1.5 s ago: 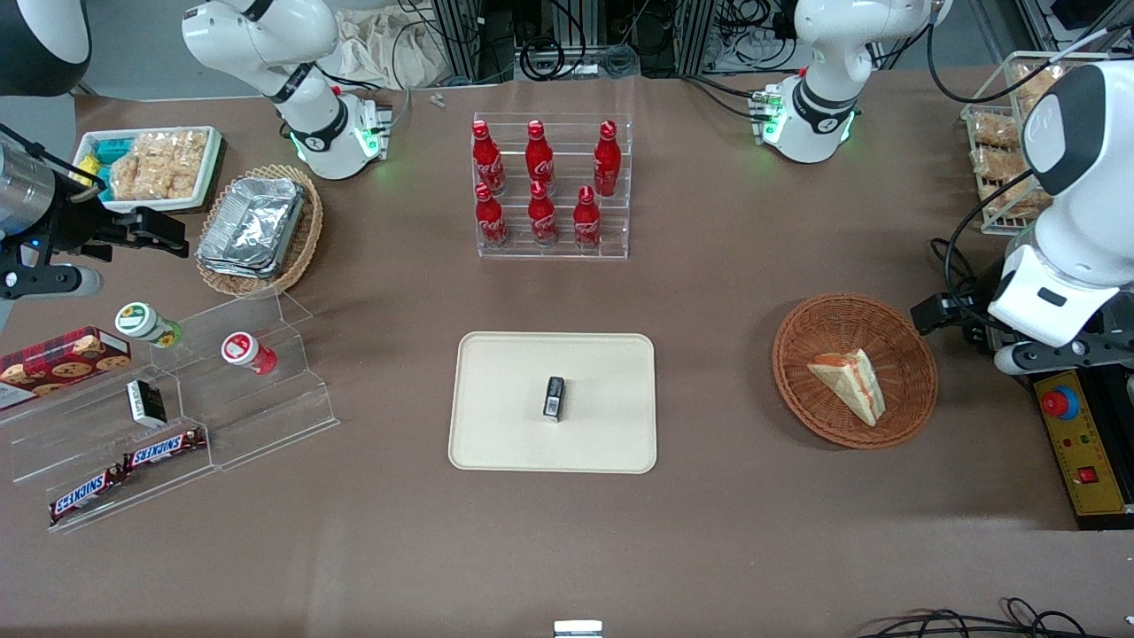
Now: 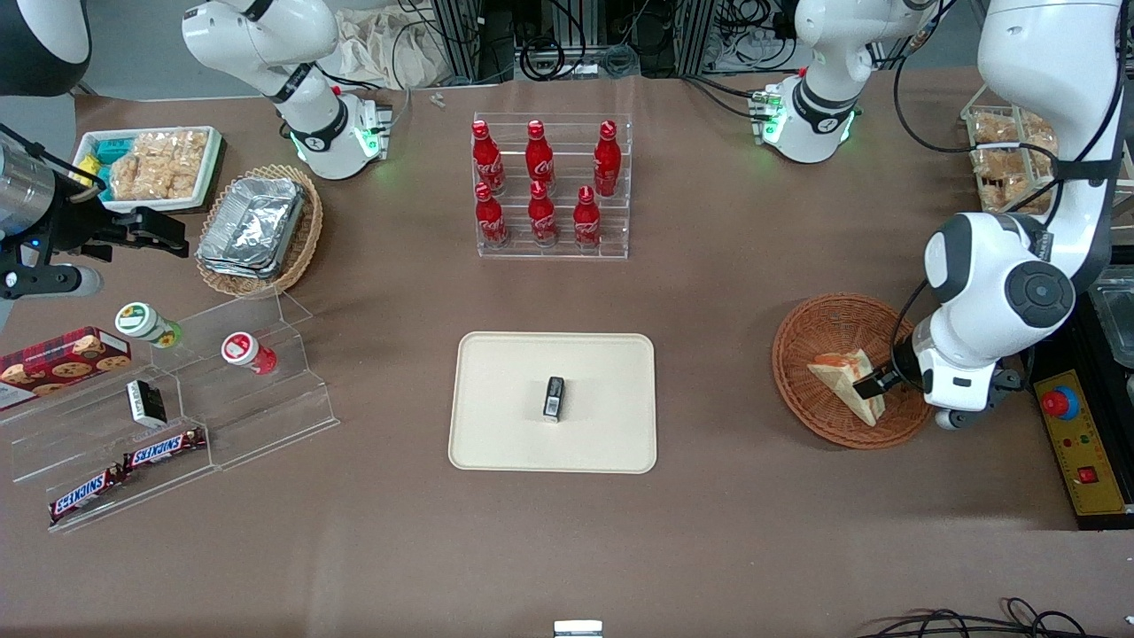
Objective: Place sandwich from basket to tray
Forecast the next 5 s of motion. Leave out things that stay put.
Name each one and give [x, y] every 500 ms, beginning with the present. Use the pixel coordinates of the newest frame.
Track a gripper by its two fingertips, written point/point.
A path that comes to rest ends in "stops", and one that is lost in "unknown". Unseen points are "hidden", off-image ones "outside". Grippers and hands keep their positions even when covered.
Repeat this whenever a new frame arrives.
triangular sandwich: [852, 383] [852, 383] [852, 383] [853, 383] [863, 385] [897, 370] hidden hidden hidden hidden hidden
gripper: [866, 396]/[904, 366] [857, 405]/[889, 373] [849, 407]/[879, 374] [842, 401]/[865, 375] [857, 392]/[869, 382] [894, 374]/[905, 369] [775, 371]/[788, 370] [637, 416]/[648, 416] [620, 418]/[629, 419] [610, 415]/[636, 416] [620, 424]/[672, 424]

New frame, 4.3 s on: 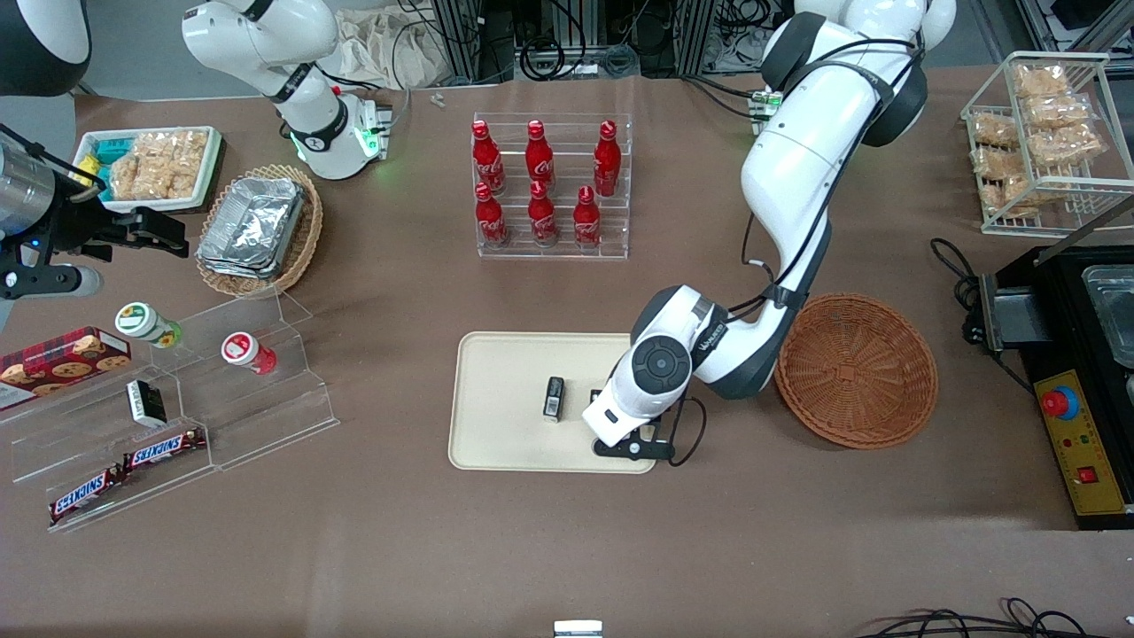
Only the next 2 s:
gripper: [618, 415]/[628, 415] [605, 420]/[649, 422] [656, 404]/[712, 403] [762, 343]/[824, 334] [894, 332]/[965, 332]

